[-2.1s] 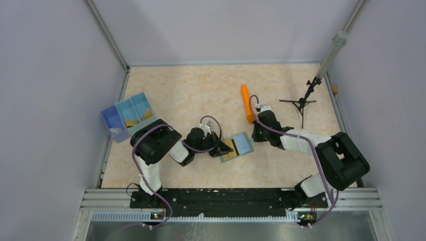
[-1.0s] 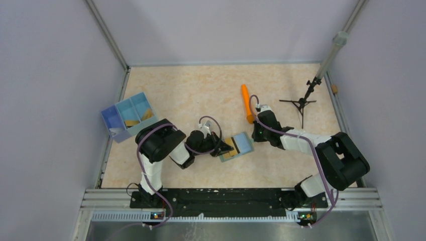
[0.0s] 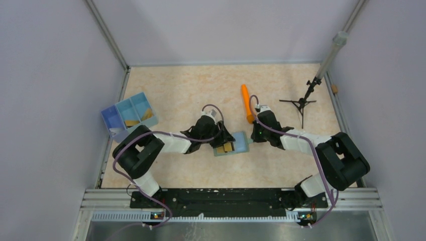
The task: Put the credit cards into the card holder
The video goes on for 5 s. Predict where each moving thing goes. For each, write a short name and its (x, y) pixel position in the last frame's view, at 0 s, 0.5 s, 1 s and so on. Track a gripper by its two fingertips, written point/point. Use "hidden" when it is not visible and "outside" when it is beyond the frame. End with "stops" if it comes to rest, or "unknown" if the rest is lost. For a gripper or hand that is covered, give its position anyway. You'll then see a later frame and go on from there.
gold credit card with black stripe: (228, 143) (228, 144) (228, 144) (232, 143) (236, 142) (237, 142) (238, 141) (237, 141) stops
robot's left gripper: (227, 142)/(234, 139) (218, 143)/(228, 140) (222, 146)/(230, 143) (229, 145)/(236, 143) (231, 145)/(238, 143) (234, 143)/(240, 141) (235, 142)/(242, 140) (234, 142)/(242, 140) (228, 143)/(239, 141) (228, 143)/(240, 141) (231, 143)/(243, 142)

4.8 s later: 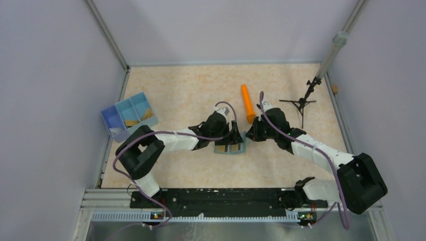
gold credit card with black stripe: (235, 142) (234, 142) (228, 143) (222, 143) hidden hidden hidden hidden hidden hidden hidden
robot's left gripper: (230, 142)/(243, 141) (230, 143)/(242, 143) (228, 142)/(241, 142) (224, 142)/(237, 142) (223, 140)/(237, 140) (211, 136)/(228, 136) (171, 121)/(189, 115) (146, 109)/(161, 102) (145, 113)/(156, 107) (148, 111)/(155, 108) (144, 112)/(155, 107)
robot's right gripper: (247, 135)/(247, 135) (247, 134)/(247, 134) (248, 135)/(248, 135) (250, 135)/(250, 135) (248, 135)/(257, 134) (251, 131)/(262, 130) (250, 127)/(264, 126) (246, 126)/(258, 124) (245, 128)/(256, 126) stops

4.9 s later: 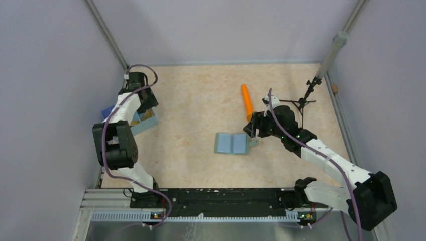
robot's left gripper: (145, 111)/(154, 106) (146, 118)/(157, 113) (148, 116)/(155, 112) (147, 115)/(154, 112) (146, 119)/(158, 114) (149, 119)/(161, 117) (152, 118)/(161, 117) (153, 114)/(159, 114) stops

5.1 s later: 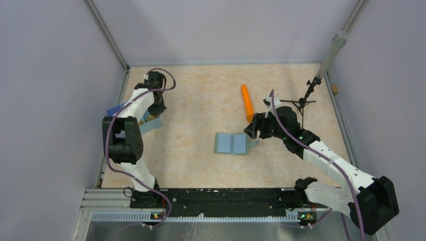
gold credit card with black stripe: (152, 116) (152, 116) (152, 116) (160, 117) (204, 124) (223, 139) (229, 136) (235, 139) stops
robot's left gripper: (156, 115)/(158, 114) (157, 113)/(158, 113) (154, 112)/(154, 112) (150, 107)/(150, 107) (200, 113)/(200, 113) (219, 138)/(219, 138) (219, 132)/(224, 136) (216, 139)/(226, 137) (215, 142)/(223, 140) stops
robot's right gripper: (245, 129)/(256, 127) (245, 130)/(256, 127) (245, 130)/(256, 128) (245, 129)/(256, 127) (236, 130)/(243, 121) (230, 140)/(231, 133) (227, 134)/(227, 134) (236, 139)/(236, 139) stops

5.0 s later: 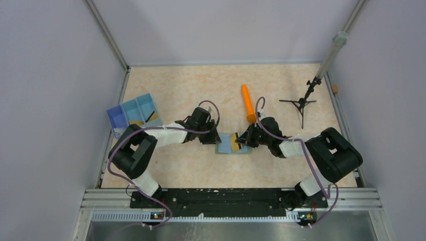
gold credit card with black stripe: (236, 142) (237, 142) (238, 142) (238, 143) (234, 145) (235, 148) (235, 148) (235, 148) (234, 148) stops
robot's left gripper: (216, 142)/(221, 141) (217, 142)/(221, 141) (215, 144)/(220, 143) (217, 143)/(221, 142) (220, 145)/(223, 144) (221, 146)/(223, 145) (219, 147)/(222, 146) (218, 148)/(222, 147) (219, 152)/(223, 150) (221, 153)/(224, 152) (220, 148)/(224, 147)
robot's right gripper: (236, 141)/(236, 141) (233, 140)/(234, 141) (235, 140)/(241, 141) (236, 139)/(242, 139) (234, 140)/(238, 140) (239, 145)/(241, 145) (241, 146)/(246, 148) (241, 153)/(244, 153) (237, 153)/(241, 154) (234, 153)/(237, 154) (234, 148)/(239, 149)

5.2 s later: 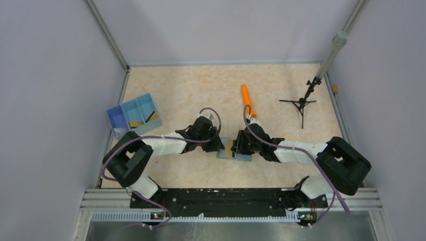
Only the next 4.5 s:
robot's left gripper: (220, 149)/(224, 148) (220, 148)/(225, 147) (189, 127)/(205, 121) (131, 121)/(146, 112) (125, 127)/(137, 119) (126, 130)/(136, 125) (126, 129)/(133, 125) (123, 127)/(131, 122) (125, 129)/(135, 124) (125, 128)/(131, 125)
robot's right gripper: (232, 148)/(236, 149) (229, 146)/(233, 146) (232, 134)/(242, 134) (236, 131)/(245, 131) stops

